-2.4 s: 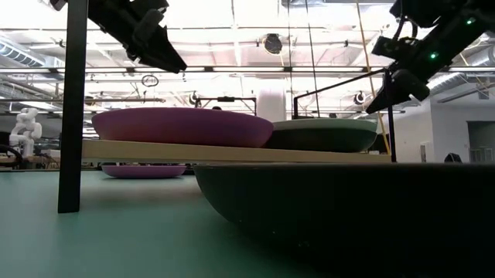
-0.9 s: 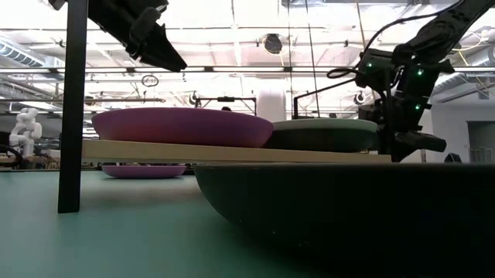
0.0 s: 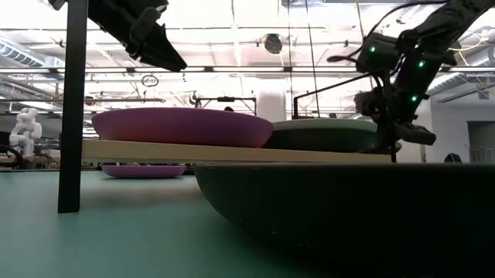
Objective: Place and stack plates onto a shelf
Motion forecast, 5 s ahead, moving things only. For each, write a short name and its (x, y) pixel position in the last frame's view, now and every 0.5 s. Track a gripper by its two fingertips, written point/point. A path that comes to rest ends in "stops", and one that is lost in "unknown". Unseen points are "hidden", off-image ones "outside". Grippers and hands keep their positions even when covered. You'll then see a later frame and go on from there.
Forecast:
dark green plate: hidden hidden (344, 87) (333, 61) (313, 36) (296, 15) (292, 12) (279, 27) (275, 25) (270, 17) (262, 7)
robot's left gripper: (181, 69)/(186, 66) (181, 69)/(186, 66) (180, 69)/(186, 66) (180, 69)/(186, 66) (181, 69)/(186, 66) (190, 48)/(193, 44) outside outside outside outside outside
robot's right gripper: (373, 146)/(373, 146) (366, 120)/(366, 120) (354, 89)/(354, 89) (344, 63)/(344, 63) (322, 41)/(322, 41) (316, 14)/(316, 14) (323, 5)/(323, 5) (325, 24)/(325, 24) (331, 16)/(331, 16) (332, 15)/(332, 15) outside

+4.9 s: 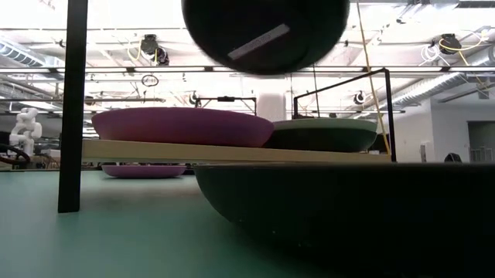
dark green plate: (265, 9) (248, 0) (227, 2) (225, 12) (216, 28) (197, 47) (183, 59) (179, 69) (177, 90) (176, 116) (176, 116)
robot's left gripper: outside outside outside outside outside outside (181, 10)/(180, 7) (175, 30)/(174, 28) (178, 36)/(177, 33) (184, 37)/(180, 26) (210, 25)/(207, 15)
robot's right gripper: (324, 4)/(319, 4) outside outside outside outside outside outside stops

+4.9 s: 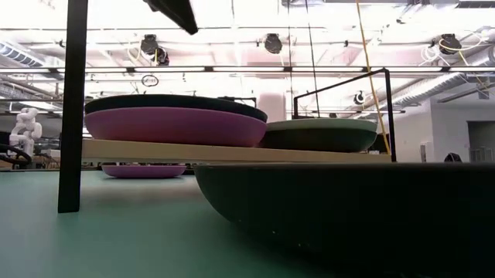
robot's left gripper: (198, 32)/(194, 22) (231, 14)/(229, 9) (230, 19)/(228, 16) outside outside outside stops
robot's right gripper: outside outside outside outside outside outside outside outside/(481, 16) outside/(471, 28) outside outside

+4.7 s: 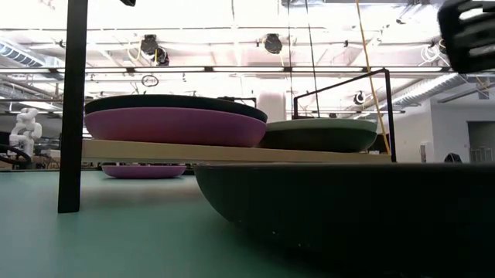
black plate: (387, 215) (386, 215) (384, 215) (386, 211) (398, 197) (410, 107) (400, 39) (377, 18) (347, 12) (300, 65) (295, 93)
robot's right gripper: outside outside outside outside outside outside outside outside outside (332, 63)/(331, 63) (317, 88)/(317, 88)

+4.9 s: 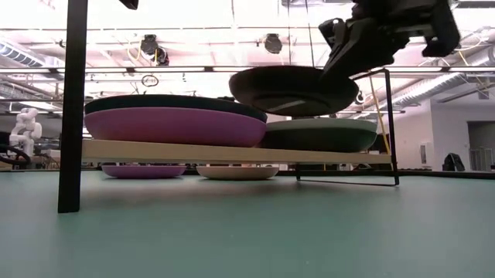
black plate: (294, 91) (300, 98) (305, 105) (307, 106) (312, 112) (315, 124) stops
robot's left gripper: outside outside outside outside outside outside outside outside (179, 10)/(180, 3) (172, 49)/(177, 45) (165, 80)/(172, 78)
robot's right gripper: (318, 86)/(318, 86) (322, 93)/(322, 93) (326, 99)/(325, 98) (327, 100)/(326, 100) (330, 103)/(329, 103) (334, 97)/(327, 97) (366, 44)/(359, 48) (436, 9)/(424, 17) (450, 20)/(437, 28) (451, 21)/(439, 29) (451, 25)/(439, 32)

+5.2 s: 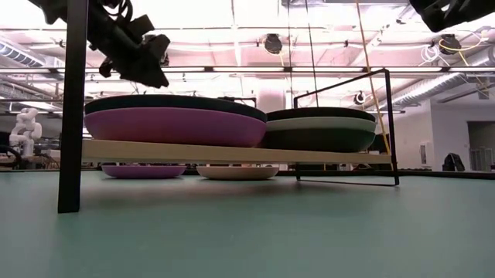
light green plate: hidden hidden hidden hidden hidden hidden (472, 0) (401, 0) (329, 16) (273, 34) (268, 41)
robot's left gripper: (161, 85)/(168, 84) (163, 90)/(170, 88) (164, 91)/(170, 89) (164, 91)/(170, 89) (165, 91)/(171, 89) (173, 82)/(177, 80) (179, 53)/(183, 51) outside outside outside outside
robot's right gripper: (451, 25)/(438, 31) outside/(486, 78) outside outside outside outside (488, 25)/(488, 26) outside (281, 17)/(281, 17) (281, 54)/(281, 54) (282, 69)/(282, 69)

